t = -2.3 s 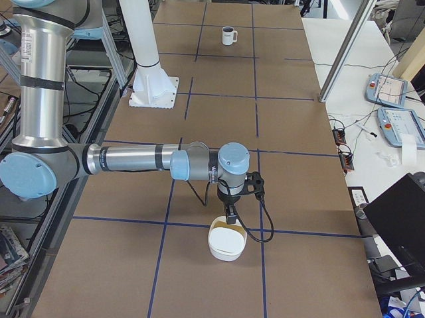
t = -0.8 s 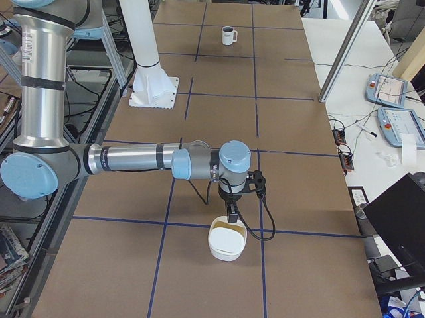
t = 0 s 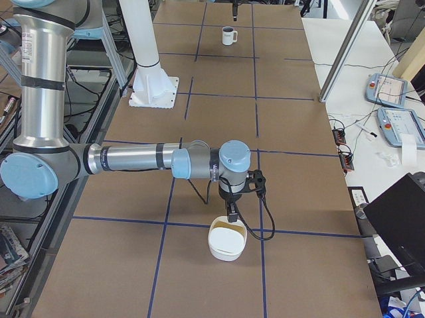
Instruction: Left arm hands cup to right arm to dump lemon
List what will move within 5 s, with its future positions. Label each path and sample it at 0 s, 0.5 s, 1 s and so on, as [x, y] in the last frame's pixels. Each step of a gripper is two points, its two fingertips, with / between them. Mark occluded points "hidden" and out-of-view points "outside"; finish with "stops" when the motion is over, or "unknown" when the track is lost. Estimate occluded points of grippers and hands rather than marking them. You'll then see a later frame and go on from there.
white mug: [228, 36] [228, 36] [229, 36] [230, 35] [232, 34] [235, 35] [241, 39] [247, 44] [252, 49] [251, 54] [248, 59]
robot's left gripper: [236, 18]/[235, 23] [232, 24]/[232, 30] [229, 28]/[228, 33] [229, 32]/[228, 33] [228, 31]/[228, 31] [236, 29]/[236, 30] [241, 34]/[242, 34] [244, 38]/[244, 38] [247, 44]/[247, 44] [247, 50]/[248, 50] [245, 53]/[245, 54]
robot's right gripper: [227, 195]/[231, 218] [227, 195]/[231, 218] [227, 196]/[230, 218] [227, 196]/[230, 219] [229, 193]/[233, 216] [246, 171]/[257, 189] [256, 145]/[271, 158] [254, 120]/[270, 131] [241, 92]/[256, 102] [234, 66]/[248, 74] [229, 60]/[241, 66]

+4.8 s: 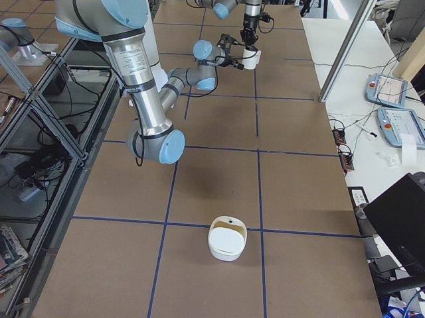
white mug: [250, 58] [244, 60] [239, 61] [235, 62] [233, 62] [233, 63] [233, 64] [239, 74] [243, 91] [246, 114] [242, 145]
robot's left gripper: [246, 52]/[247, 53] [241, 55]/[241, 55] [234, 57]/[234, 57] [230, 57]/[231, 57] [229, 56]/[230, 56] [227, 55]/[228, 56] [230, 40]/[240, 43] [235, 40]/[242, 44] [235, 42]/[237, 48] [236, 37]/[235, 45] [233, 36]/[233, 45]
robot's right gripper: [230, 61]/[243, 67] [228, 60]/[240, 67] [227, 60]/[240, 67] [227, 61]/[240, 67] [227, 61]/[240, 67] [228, 62]/[239, 68] [228, 64]/[239, 70] [230, 68]/[241, 74] [245, 88]/[254, 96] [244, 109]/[250, 122] [238, 143]/[244, 158]

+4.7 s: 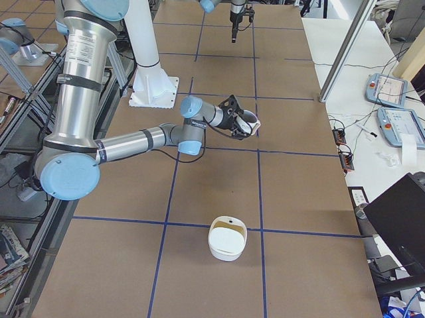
white mug: [247, 123] [239, 160] [228, 184] [220, 197] [222, 193] [225, 189] [227, 187] [229, 185] [231, 185] stops
lemon: hidden [234, 176] [226, 185] [217, 197] [220, 197] [223, 196] [225, 196] hidden hidden hidden hidden
robot's right gripper: [242, 121]/[248, 135] [234, 157]/[241, 174] [227, 179]/[231, 199] [220, 187]/[221, 209] [229, 176]/[228, 195] [232, 173]/[229, 188] [231, 178]/[228, 188] [235, 179]/[232, 184] [239, 181]/[236, 181] [240, 182]/[236, 178] [239, 183]/[236, 177]

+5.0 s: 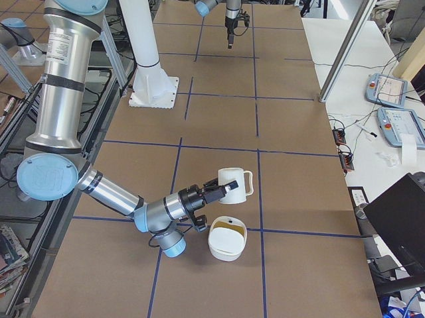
white mug: [233, 185] [229, 188] [225, 191] [221, 194] [218, 199] [216, 205] [224, 191] [235, 172] [247, 153] [252, 128] [255, 101]
robot's right gripper: [239, 183]/[236, 177] [237, 184]/[233, 181] [234, 181]/[229, 185] [225, 183]/[222, 195] [218, 189]/[217, 207] [217, 195]/[220, 217] [221, 191]/[226, 212] [229, 178]/[236, 197] [241, 151]/[249, 167] [251, 123]/[262, 135] [250, 99]/[261, 108]

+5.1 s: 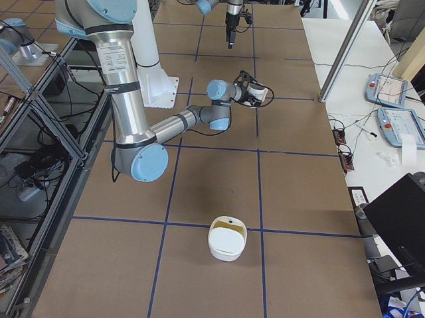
white mug: [256, 95] [248, 84] [239, 74] [237, 70] stops
robot's left gripper: [228, 43]/[230, 50] [231, 45]/[236, 50] [236, 46]/[242, 50] [237, 48]/[244, 53] [236, 53]/[243, 58] [232, 56]/[239, 62] [232, 59]/[237, 63] stops
robot's right gripper: [250, 94]/[260, 103] [241, 77]/[251, 84] [235, 72]/[243, 78] [232, 70]/[241, 77] stops

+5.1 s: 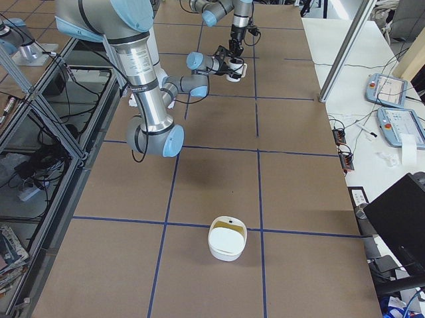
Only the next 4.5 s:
white mug: [236, 70] [235, 70] [235, 70] [235, 70] [235, 70] [238, 70] [242, 69] [246, 68] [246, 56] [246, 41]
robot's left gripper: [232, 62]/[234, 64] [232, 63]/[233, 64] [232, 63]/[233, 64] [232, 63]/[233, 63] [232, 63]/[233, 64] [233, 63]/[233, 63] [235, 64]/[235, 64] [241, 62]/[242, 62] [249, 52]/[249, 52] [247, 34]/[247, 34]

